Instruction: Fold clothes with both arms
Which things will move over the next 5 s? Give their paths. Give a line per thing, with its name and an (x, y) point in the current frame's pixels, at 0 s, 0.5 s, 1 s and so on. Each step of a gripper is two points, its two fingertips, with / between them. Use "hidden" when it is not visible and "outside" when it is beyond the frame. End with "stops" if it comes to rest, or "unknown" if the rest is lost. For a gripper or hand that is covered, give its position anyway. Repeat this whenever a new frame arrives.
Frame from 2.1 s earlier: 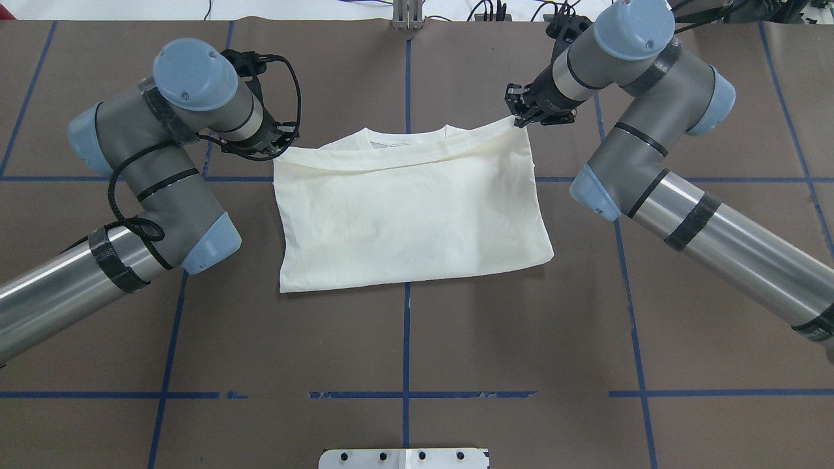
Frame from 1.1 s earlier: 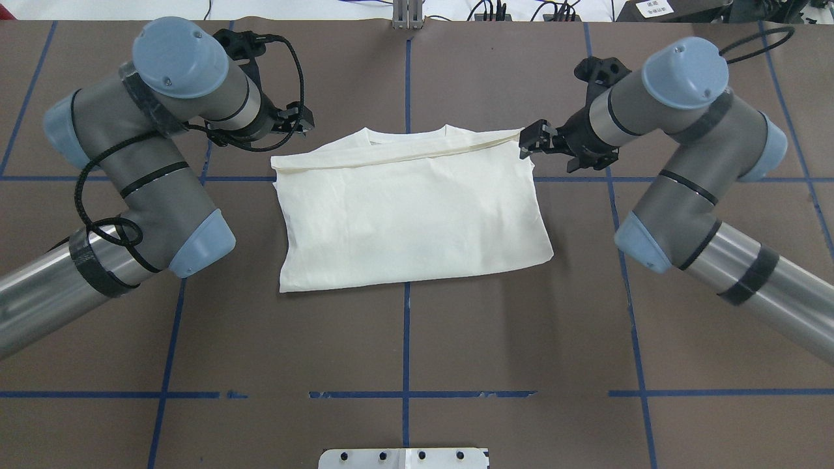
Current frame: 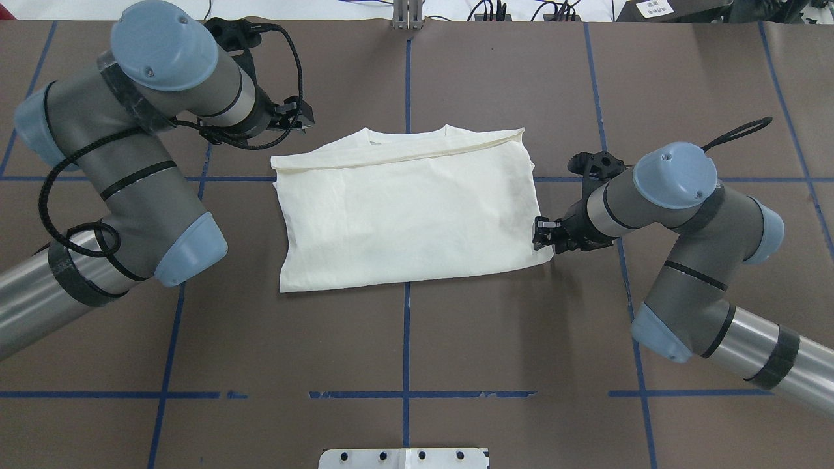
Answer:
cream T-shirt: (412, 210) (417, 218) (464, 271) (493, 319) (511, 348) stops
robot's left gripper: (247, 140)/(300, 131) (247, 141)/(300, 131) (243, 143)/(296, 133) (244, 146)/(297, 134) (258, 184)/(310, 171) (311, 299)/(360, 278) (332, 359)/(374, 337) (332, 354)/(366, 335) (336, 351)/(365, 335) (337, 344)/(366, 328) (342, 340)/(367, 326)
robot's right gripper: (533, 245)/(559, 249) (547, 262)/(547, 263) (584, 370)/(585, 370) outside (578, 468)/(615, 466) (559, 341)/(608, 349) (560, 306)/(609, 317) stops

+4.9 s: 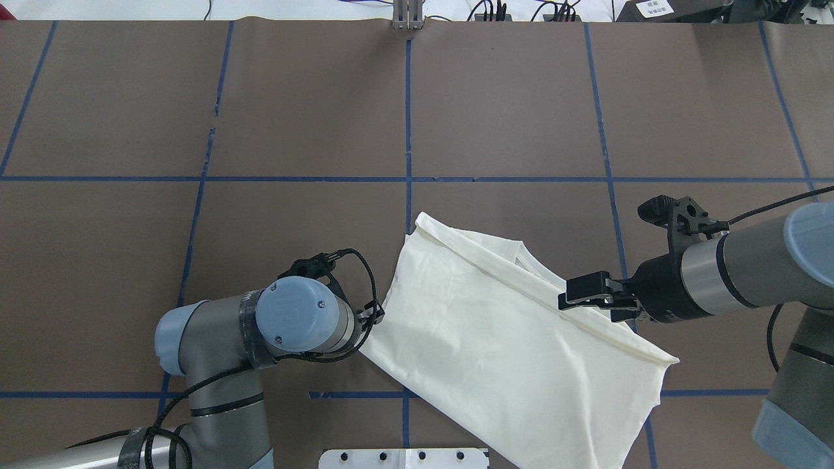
cream T-shirt: (511, 348) (510, 347) (504, 343) (450, 299) (419, 265) (405, 237) stops
robot's left gripper: (340, 340)/(366, 326) (355, 334)/(358, 333) (347, 303)/(348, 302) (322, 216)/(323, 215) (331, 151)/(332, 150) (340, 120)/(342, 119) (339, 113)/(352, 108) (322, 115)/(363, 99) (283, 134)/(330, 119) (254, 156)/(305, 142) (257, 167)/(308, 154)
robot's right gripper: (560, 303)/(608, 314) (560, 303)/(609, 314) (561, 301)/(610, 313) (563, 298)/(611, 310) (557, 287)/(604, 299) (558, 280)/(605, 293) (559, 277)/(606, 290) (550, 274)/(597, 286) (499, 280)/(550, 285) (460, 298)/(509, 299) (461, 317)/(511, 316)

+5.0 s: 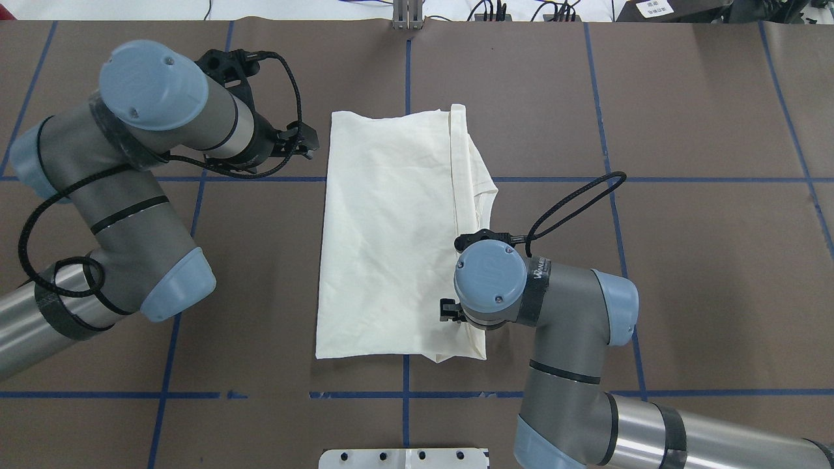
robot's left gripper: (257, 167)/(308, 154) (260, 173)/(311, 160) (269, 184)/(320, 171) (279, 193)/(330, 180) (300, 231)/(348, 213) (317, 318)/(361, 289) (313, 373)/(356, 339) (308, 368)/(349, 336) (311, 362)/(346, 335) (316, 360)/(343, 339) (326, 354)/(337, 346)
robot's right gripper: (461, 317)/(511, 316) (468, 325)/(518, 323) (484, 318)/(534, 314) (506, 303)/(556, 298) (486, 290)/(539, 285) (474, 287)/(528, 284) (470, 287)/(525, 288) stops

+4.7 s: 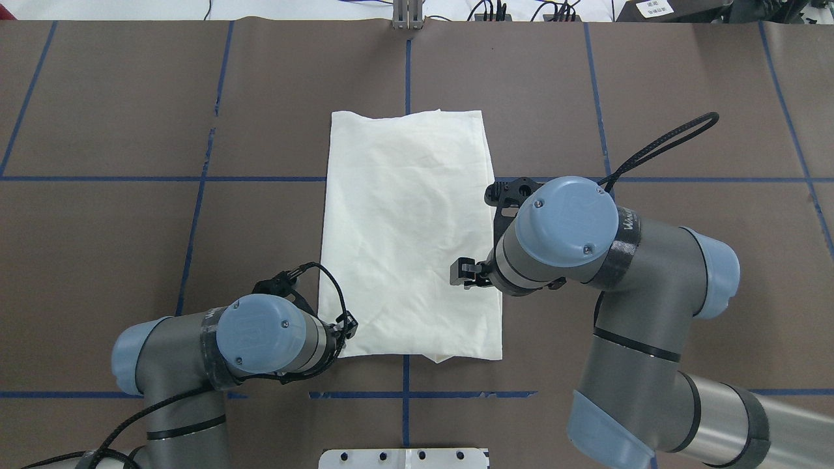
robot's left gripper: (319, 359)/(342, 341) (331, 349)/(332, 349) (332, 348)/(333, 347) (335, 350)/(336, 349) (337, 350)/(338, 349) stops
robot's right gripper: (468, 283)/(524, 285) (469, 282)/(524, 284) (462, 291)/(517, 299) (438, 322)/(490, 340) (438, 326)/(486, 346) (443, 336)/(490, 355) (444, 344)/(491, 363) (445, 339)/(492, 358) (449, 338)/(496, 357) (451, 338)/(498, 358) (458, 342)/(488, 354)

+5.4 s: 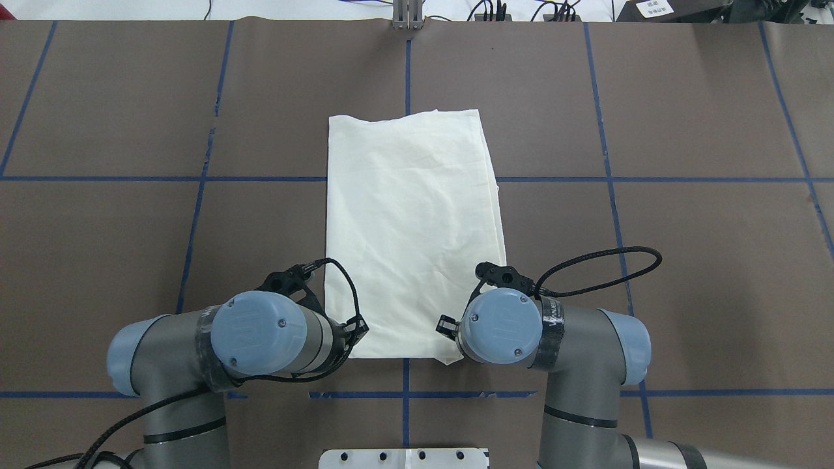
cream T-shirt: (413, 238) (416, 255) (418, 271) (421, 287) (422, 282) (427, 250) (431, 236) (427, 222) (426, 209) stops
robot's left gripper: (343, 348)/(344, 348) (342, 348)/(343, 347) (342, 357)/(343, 356) (328, 396)/(330, 395) (343, 392)/(345, 392) (362, 298)/(364, 297) (363, 228)/(365, 227) (363, 188)/(364, 187) (351, 153)/(358, 148) (315, 124)/(354, 100) (279, 147)/(323, 127)
robot's right gripper: (464, 339)/(480, 346) (469, 337)/(471, 338) (468, 349)/(471, 350) (468, 391)/(471, 392) (467, 375)/(470, 376) (484, 294)/(487, 295) (481, 233)/(483, 234) (467, 185)/(470, 186) (467, 161)/(482, 169) (453, 126)/(494, 149) (462, 135)/(506, 155)

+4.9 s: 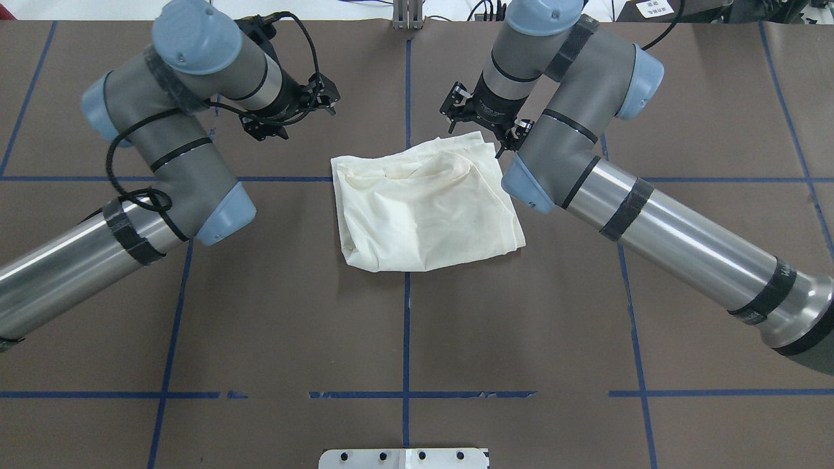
cream T-shirt: (426, 207) (426, 207) (426, 207) (426, 207) (426, 207) (426, 207) (425, 212) (419, 229) (414, 238) stops
robot's left gripper: (285, 136)/(329, 115) (299, 190)/(342, 170) (326, 235)/(365, 211) (340, 242)/(377, 218) (354, 250)/(391, 227) (361, 249)/(398, 226) (374, 271)/(411, 249) (380, 310)/(419, 291) (361, 336)/(401, 318) (300, 283)/(339, 266) (166, 173)/(207, 165)
robot's right gripper: (455, 132)/(498, 154) (506, 136)/(554, 146) (553, 121)/(602, 126) (562, 116)/(612, 121) (564, 114)/(614, 119) (567, 111)/(617, 116) (568, 109)/(619, 115) (569, 108)/(619, 114) (568, 107)/(618, 113) (575, 106)/(626, 111) (642, 105)/(694, 105)

